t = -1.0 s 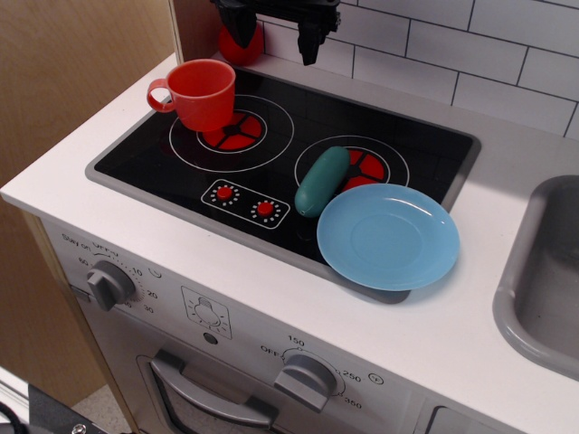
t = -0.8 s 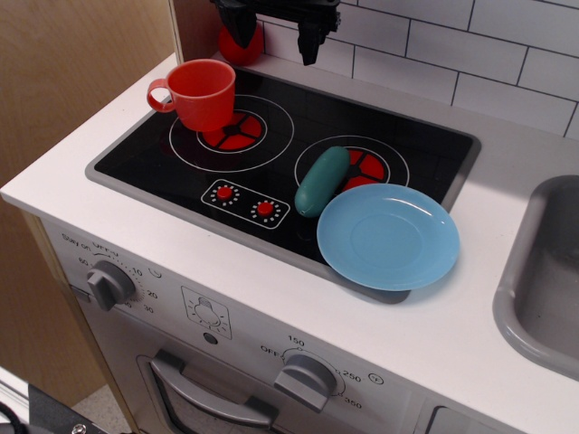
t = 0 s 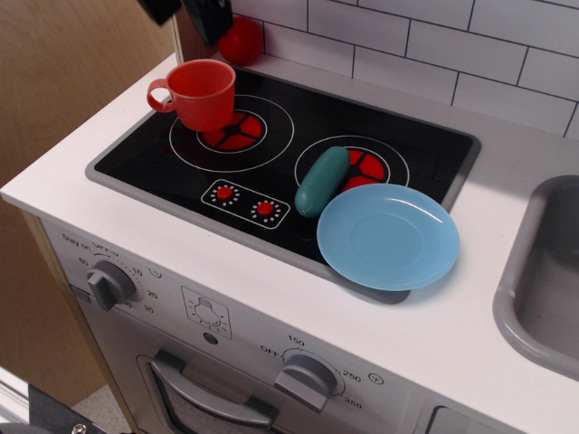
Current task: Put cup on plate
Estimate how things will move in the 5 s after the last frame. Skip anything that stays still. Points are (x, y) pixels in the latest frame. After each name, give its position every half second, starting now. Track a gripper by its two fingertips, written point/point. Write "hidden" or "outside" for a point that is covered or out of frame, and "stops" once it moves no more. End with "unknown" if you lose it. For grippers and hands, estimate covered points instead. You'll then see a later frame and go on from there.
red cup: (200, 95) (200, 95) (200, 95) (203, 93) (206, 80) (208, 49) (243, 53) (304, 96) (337, 135) (366, 178) (377, 192)
black gripper: (160, 23)/(212, 43) (138, 23)/(154, 61) (130, 49)/(138, 89) (155, 91)/(159, 114) (164, 100)/(164, 113) (167, 73)/(166, 86) (200, 79)/(198, 92) (256, 120)/(253, 133) (285, 163)/(281, 176) (314, 206)/(310, 219) (326, 222)/(322, 234)

